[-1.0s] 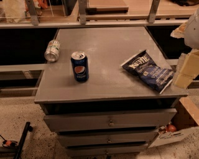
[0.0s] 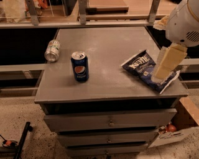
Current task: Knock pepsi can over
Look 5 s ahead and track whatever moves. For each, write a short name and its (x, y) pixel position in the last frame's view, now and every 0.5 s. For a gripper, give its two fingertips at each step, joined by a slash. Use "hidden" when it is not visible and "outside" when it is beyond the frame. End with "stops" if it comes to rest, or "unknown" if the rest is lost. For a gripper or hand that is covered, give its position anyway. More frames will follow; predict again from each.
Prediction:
robot gripper with tan fingers: (154, 80)/(154, 27) (135, 76)/(134, 27) (118, 73)/(117, 29) (109, 72)/(109, 30) (103, 72)/(103, 34) (97, 73)/(99, 40) (91, 76)/(94, 42) (86, 78)/(91, 43) (80, 81)/(85, 46) (78, 82)/(83, 51) (75, 82)/(80, 55)

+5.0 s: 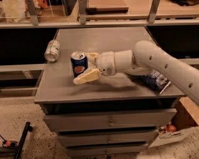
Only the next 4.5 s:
blue Pepsi can: (80, 67) (80, 64) (81, 61) (80, 59) (78, 58) (80, 65) (90, 65) (99, 62) (99, 60) (106, 74)
robot gripper with tan fingers: (75, 82)/(80, 55) (76, 77)/(80, 55) (77, 71)/(79, 54) (77, 68)/(79, 54) (76, 68)/(77, 57) (79, 75)/(80, 63) (90, 75)/(89, 63) (101, 72)/(98, 60) (103, 70)/(100, 58) (106, 76)/(98, 53)

